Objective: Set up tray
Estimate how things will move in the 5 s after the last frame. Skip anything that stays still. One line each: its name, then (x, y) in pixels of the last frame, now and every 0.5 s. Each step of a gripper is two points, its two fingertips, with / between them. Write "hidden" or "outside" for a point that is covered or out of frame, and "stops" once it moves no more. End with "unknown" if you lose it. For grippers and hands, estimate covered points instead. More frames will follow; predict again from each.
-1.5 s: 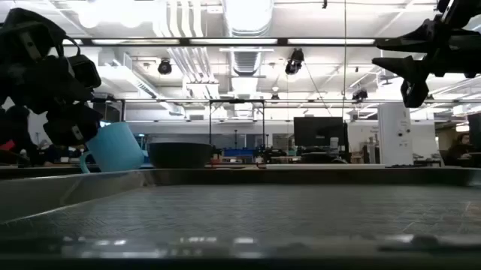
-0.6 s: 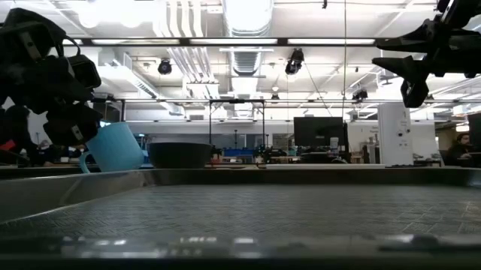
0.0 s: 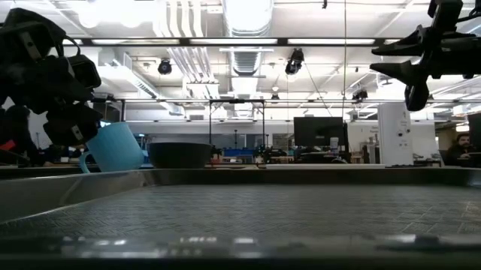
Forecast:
robot's left gripper: (96, 126)/(91, 112) (103, 120)/(88, 116) (135, 71)/(132, 56) (156, 52)/(157, 39) (115, 83)/(123, 79) (114, 95)/(117, 89) (118, 103)/(119, 97) (110, 125)/(118, 125) (114, 129)/(114, 128) (122, 144)/(121, 145) (109, 155)/(109, 155)

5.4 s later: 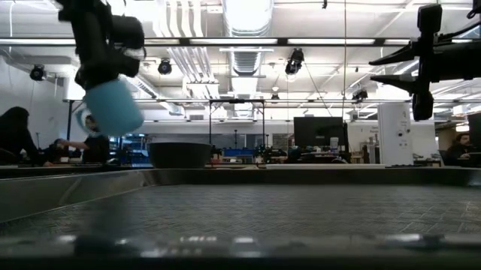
blue mug: (112, 108) (135, 88) (157, 69) (169, 70) (165, 103) (160, 137) (163, 144) (167, 145) (171, 146) stops
robot's left gripper: (110, 113)/(110, 113) (133, 76)/(133, 76) (149, 75)/(149, 75) (161, 77)/(161, 77) (140, 105)/(140, 105) (139, 143)/(139, 143) (148, 144)/(150, 144) (150, 143)/(152, 143) (154, 111)/(169, 105) (201, 33)/(210, 19) (198, 39)/(207, 26)
robot's right gripper: (368, 76)/(369, 87) (366, 83)/(367, 94) (364, 90)/(365, 100) (364, 91)/(365, 102) (364, 95)/(365, 105) (363, 98)/(365, 108) (364, 99)/(365, 109) (365, 103)/(367, 113) (365, 103)/(367, 113) (363, 69)/(362, 80) (360, 102)/(362, 109)

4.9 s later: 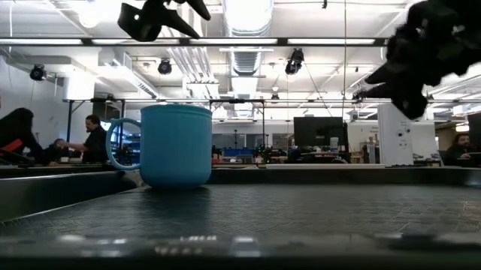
white plate: (325, 168) (325, 168) (325, 168) (325, 168) (325, 168) (322, 161) (352, 122) (391, 85) (384, 122) (372, 157) (354, 186)
robot's left gripper: (200, 36)/(209, 23) (188, 62)/(197, 50) (182, 75)/(192, 64) (181, 79)/(190, 69) (179, 83)/(189, 73) (176, 86)/(186, 77) (177, 86)/(186, 76) (186, 78)/(195, 68) (189, 76)/(199, 64) stops
robot's right gripper: (363, 97)/(363, 106) (377, 142)/(384, 144) (372, 170)/(383, 172) (368, 173)/(380, 175) (372, 179)/(375, 179) (370, 171)/(370, 171) (372, 117)/(372, 117) (418, 107)/(418, 107) (403, 137)/(403, 137) (387, 175)/(387, 175) (358, 161)/(362, 171)

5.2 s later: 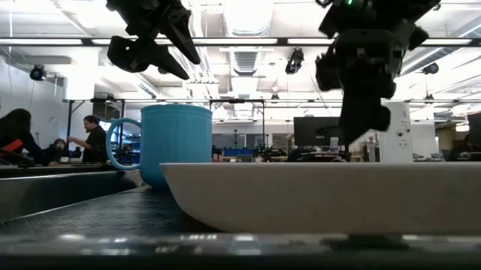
dark gray bowl: hidden hidden hidden hidden hidden hidden (230, 70) (287, 25) (295, 49) (320, 78) (338, 101)
robot's left gripper: (189, 76)/(198, 65) (184, 92)/(194, 84) (174, 114)/(188, 107) (177, 137)/(188, 135) (184, 155)/(191, 156) (187, 144)/(187, 144) (244, 5)/(244, 5) outside outside (323, 16)/(323, 16) (320, 40)/(318, 31)
robot's right gripper: (338, 144)/(342, 155) (320, 101)/(322, 107) (333, 108)/(336, 113) (333, 108)/(336, 114) (332, 107)/(337, 114) (331, 106)/(337, 114) (342, 82)/(347, 87) (366, 72)/(371, 78) (375, 82)/(378, 87) (371, 105)/(376, 109) (373, 113)/(378, 117)

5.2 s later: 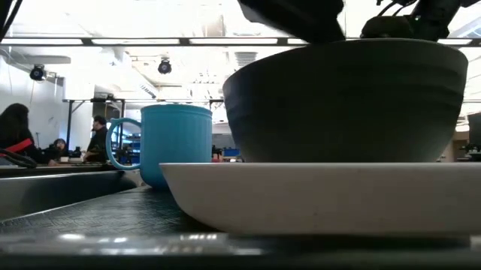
gray cloth napkin: hidden hidden hidden hidden hidden hidden hidden (263, 159) (272, 153) hidden (455, 144)
robot's left gripper: (326, 32)/(324, 12) (260, 8)/outside (207, 15)/(218, 6) (165, 46)/(175, 37) (150, 75)/(158, 64) (139, 94)/(146, 85) (138, 96)/(145, 87) (140, 93)/(146, 83) (142, 92)/(149, 83) (144, 93)/(151, 84) (146, 94)/(153, 87)
robot's right gripper: (371, 112)/(376, 117) (364, 102)/(367, 108) (343, 93)/(345, 102) (295, 120)/(295, 125) (239, 147)/(245, 147) (217, 178)/(226, 177) (235, 196)/(242, 195) (249, 189)/(249, 189) (308, 136)/(308, 136) (397, 147)/(397, 147) (450, 132)/(450, 132)

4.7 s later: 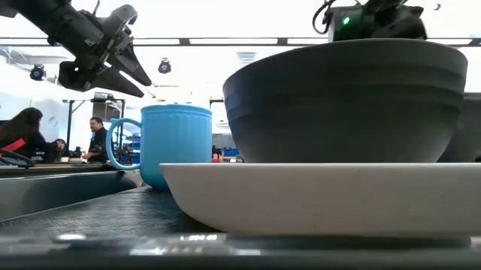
white plate: (347, 198) (347, 198) (342, 198) (317, 200) stops
dark gray bowl: (345, 110) (345, 110) (340, 110) (317, 110) stops
gray cloth napkin: (443, 133) (460, 152) (466, 171) (473, 174) stops
robot's left gripper: (145, 93)/(152, 85) (146, 95)/(152, 87) (144, 97)/(150, 90) (145, 96)/(151, 88) (145, 89)/(151, 80) (130, 143)/(141, 136) (84, 142)/(104, 130) (21, 154)/(60, 141) (17, 202)/(58, 193) (33, 205)/(39, 204) (22, 199)/(38, 196)
robot's right gripper: (422, 134)/(422, 134) outside outside outside outside (462, 157)/(462, 168) (449, 153)/(451, 164) (437, 168)/(443, 175) (440, 172)/(446, 178) (431, 172)/(437, 178) (430, 172)/(437, 178)

